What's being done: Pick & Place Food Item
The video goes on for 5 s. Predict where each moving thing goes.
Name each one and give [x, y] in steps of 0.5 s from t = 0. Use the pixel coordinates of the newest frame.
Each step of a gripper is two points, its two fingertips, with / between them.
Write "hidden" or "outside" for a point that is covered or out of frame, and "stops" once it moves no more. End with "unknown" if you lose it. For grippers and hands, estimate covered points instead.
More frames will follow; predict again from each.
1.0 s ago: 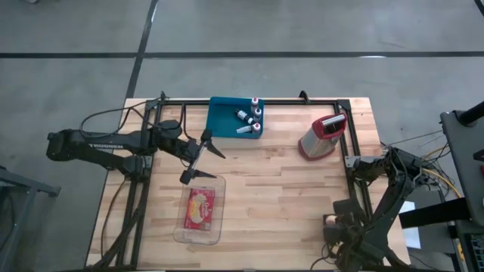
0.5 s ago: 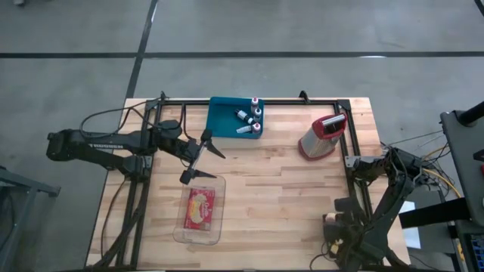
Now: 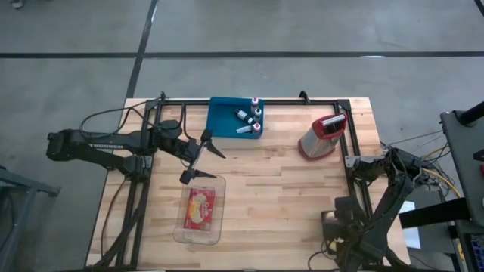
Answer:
robot's right gripper: [336, 221]/[336, 214] [335, 221]/[335, 213] [310, 208]/[311, 202] [264, 194]/[265, 188] [233, 187]/[232, 182] [233, 178]/[232, 174] [235, 147]/[234, 143] [244, 130]/[244, 127] [256, 152]/[254, 147] [269, 168]/[268, 165] [288, 167]/[287, 163]

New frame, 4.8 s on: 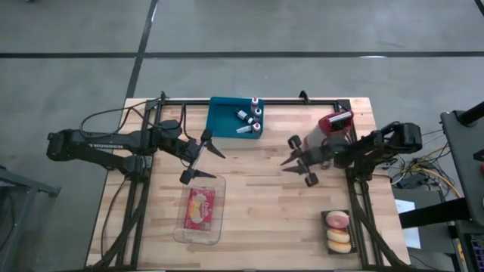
robot's left gripper: [225, 158]/[216, 177] [225, 159]/[216, 178] [225, 159]/[216, 178] [225, 159]/[216, 178] [225, 159]/[216, 178] [225, 159]/[216, 178] [225, 159]/[216, 178] [213, 168]/[202, 185] [189, 165]/[182, 184] [188, 171]/[180, 189] [190, 171]/[181, 189]
robot's right gripper: [280, 170]/[279, 166] [295, 165]/[294, 161] [305, 174]/[303, 169] [309, 177]/[308, 174] [314, 174]/[312, 169] [311, 165]/[310, 161] stops

